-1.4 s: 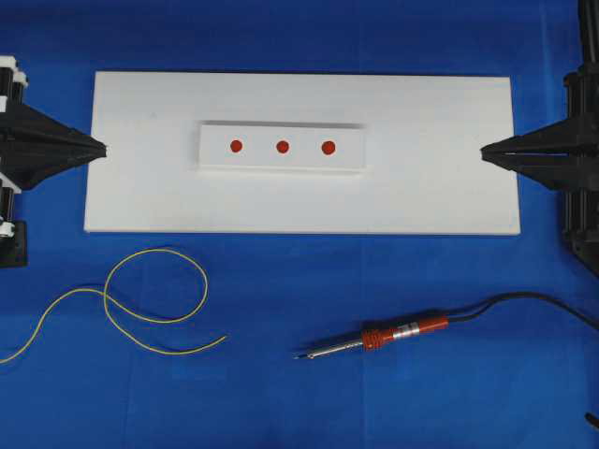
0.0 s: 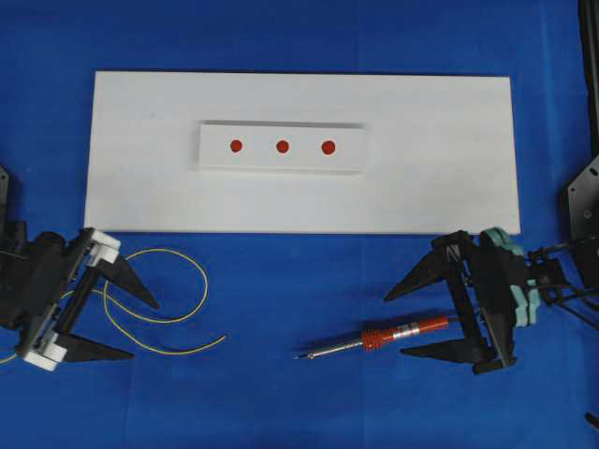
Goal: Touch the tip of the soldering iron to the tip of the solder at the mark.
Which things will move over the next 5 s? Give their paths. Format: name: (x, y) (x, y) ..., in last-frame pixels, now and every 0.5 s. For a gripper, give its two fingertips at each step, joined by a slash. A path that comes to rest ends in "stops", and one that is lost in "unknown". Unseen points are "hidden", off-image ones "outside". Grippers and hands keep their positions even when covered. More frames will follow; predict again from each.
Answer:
yellow solder wire: (127, 308) (127, 309) (127, 310) (127, 311) (125, 307) (123, 303) (123, 289) (127, 258) (130, 245) (129, 244) (126, 249)
red-handled soldering iron: (378, 338) (377, 336) (377, 335) (376, 334) (378, 326) (381, 317) (380, 276) (375, 182) (380, 147) (382, 141) (382, 141)
robot's left gripper: (154, 305)/(123, 362) (159, 328)/(129, 378) (160, 332)/(136, 372) (150, 352)/(147, 358) (151, 359)/(148, 365) (138, 343)/(135, 349) (164, 284)/(162, 290) (184, 189)/(184, 195) (205, 164)/(205, 170) (198, 167)/(199, 173) (192, 175)/(193, 180)
robot's right gripper: (408, 356)/(392, 296) (399, 355)/(390, 298) (394, 348)/(388, 302) (389, 336)/(388, 328) (391, 346)/(390, 338) (399, 332)/(397, 323) (388, 276)/(387, 269) (384, 184)/(386, 177) (390, 151)/(393, 144) stops

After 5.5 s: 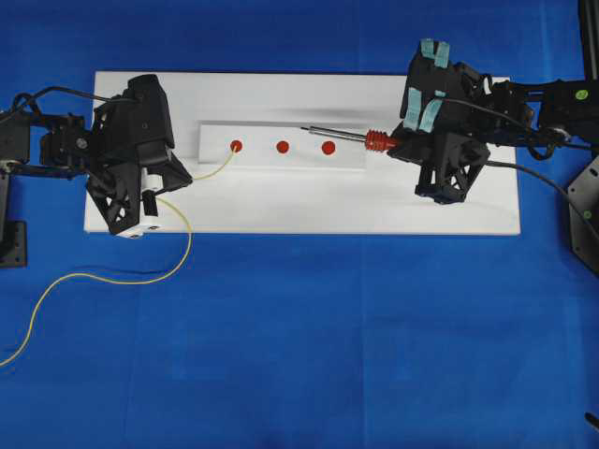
red-handled soldering iron: (382, 141) (361, 143) (340, 146) (318, 148) stops
robot's left gripper: (190, 179)/(191, 184) (189, 179)/(190, 185) (189, 179)/(190, 185) (189, 179)/(190, 185) (189, 179)/(190, 185) (189, 179)/(190, 185) (189, 180)/(190, 185) (189, 179)/(190, 185) (189, 180)/(190, 185) (178, 179)/(179, 184) (162, 181)/(162, 187)
robot's right gripper: (392, 152)/(394, 145) (378, 154)/(380, 147) (338, 156)/(339, 149) (325, 154)/(327, 147) stops

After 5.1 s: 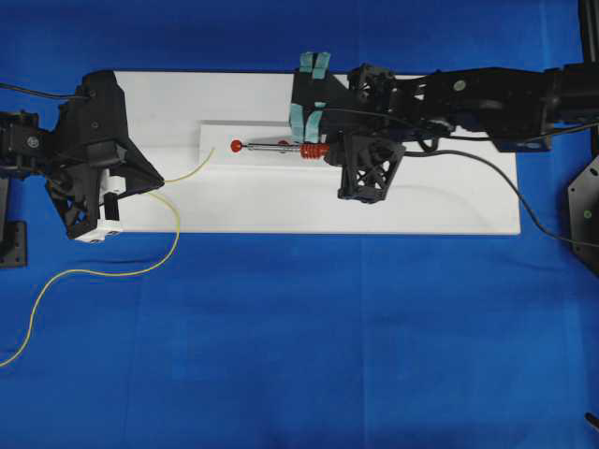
yellow solder wire: (115, 249) (115, 249) (120, 248) (128, 249) (136, 250) (144, 251) stops
red-handled soldering iron: (317, 151) (374, 149) (384, 147) (381, 149) (377, 151) (373, 153) (369, 154) (365, 154) stops
robot's left gripper: (162, 182)/(162, 187) (162, 182)/(162, 188) (176, 182)/(176, 188) (230, 181)/(230, 186) (243, 180)/(244, 186) stops
robot's right gripper: (327, 157)/(328, 150) (390, 158)/(392, 151) (394, 157)/(396, 149) (393, 156)/(394, 149) (392, 157)/(394, 150) (385, 160)/(387, 153) (375, 162)/(377, 154) stops

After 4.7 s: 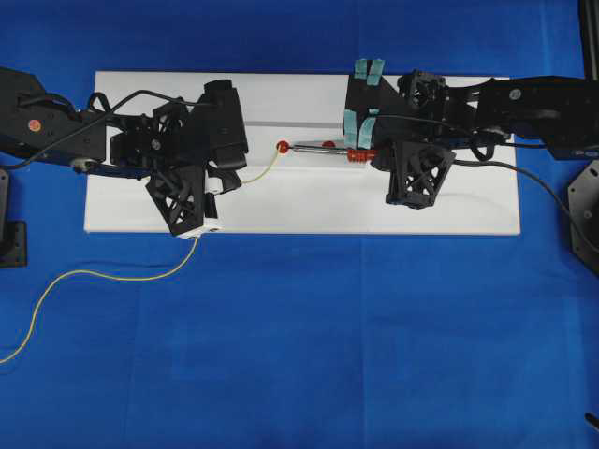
yellow solder wire: (146, 252) (146, 252) (146, 252) (143, 251) (136, 249) (133, 248) (132, 248) (148, 246) (163, 244) stops
red-handled soldering iron: (363, 155) (363, 155) (363, 155) (363, 155) (363, 155) (386, 152) (414, 149) (419, 149) (425, 150) (424, 152) (414, 156)
robot's left gripper: (242, 182)/(243, 188) (242, 182)/(243, 188) (242, 182)/(243, 188) (242, 182)/(243, 188) (221, 177)/(222, 183) (207, 178)/(207, 184) (207, 178)/(207, 183) (229, 178)/(229, 184) (289, 183)/(290, 189) stops
robot's right gripper: (374, 162)/(376, 155) (374, 162)/(376, 155) (374, 162)/(376, 155) (374, 162)/(376, 155) (374, 162)/(376, 155) (374, 161)/(376, 154) (427, 159)/(429, 151) (437, 159)/(438, 152) (437, 160)/(439, 152) (436, 161)/(438, 153) (424, 164)/(426, 157)

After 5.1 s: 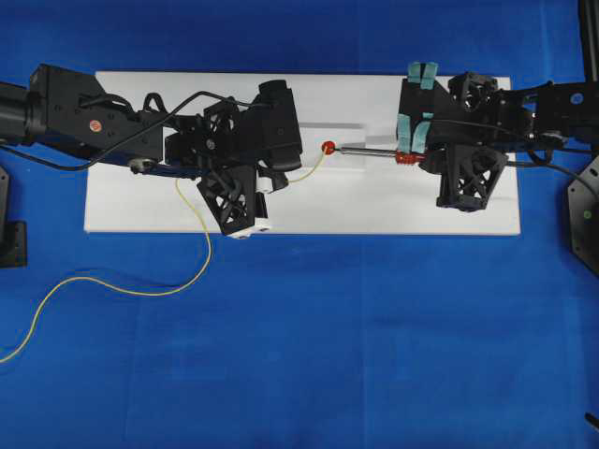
yellow solder wire: (167, 244) (167, 244) (167, 244) (167, 244) (167, 244) (167, 244) (162, 246) (145, 251) (135, 250) (130, 273) (127, 303)
red-handled soldering iron: (412, 157) (410, 157) (409, 157) (409, 157) (409, 157) (409, 157) (409, 157) (409, 157) (425, 146) (415, 202) (389, 278)
robot's left gripper: (290, 182)/(291, 187) (290, 182)/(291, 188) (289, 183)/(290, 189) (289, 183)/(290, 189) (290, 185)/(290, 190) (289, 185)/(290, 190) (278, 185)/(279, 190) (225, 182)/(225, 188) (205, 180)/(205, 186) (197, 205)/(197, 212) (163, 352)/(160, 358)
robot's right gripper: (422, 164)/(423, 157) (419, 164)/(421, 157) (420, 164)/(422, 157) (420, 164)/(422, 157) (420, 164)/(422, 157) (420, 164)/(422, 157) (420, 164)/(422, 157) (419, 164)/(421, 157) (437, 155)/(438, 148) (430, 175)/(432, 168) (400, 302)/(399, 294)

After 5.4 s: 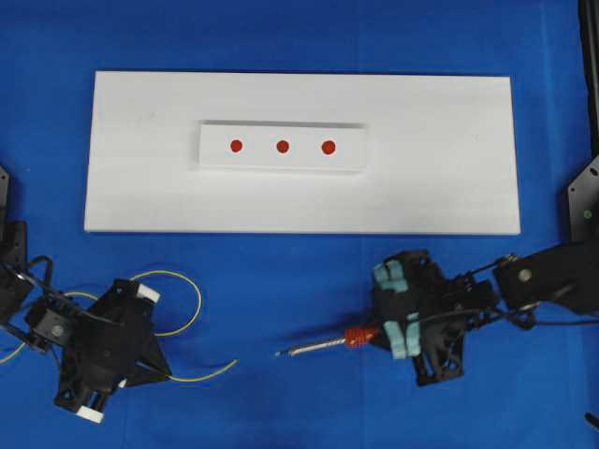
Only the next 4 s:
yellow solder wire: (125, 328) (125, 318) (125, 310) stops
red-handled soldering iron: (361, 336) (361, 343) (361, 349) stops
robot's left gripper: (167, 375)/(164, 381) (170, 370)/(162, 386) (177, 345)/(153, 398) (157, 220)/(140, 280) (86, 162)/(75, 222) (78, 170)/(68, 227) stops
robot's right gripper: (373, 341)/(372, 333) (369, 355)/(368, 345) (373, 367)/(361, 312) (405, 236)/(401, 172) (476, 187)/(480, 125) (482, 210)/(483, 156) stops

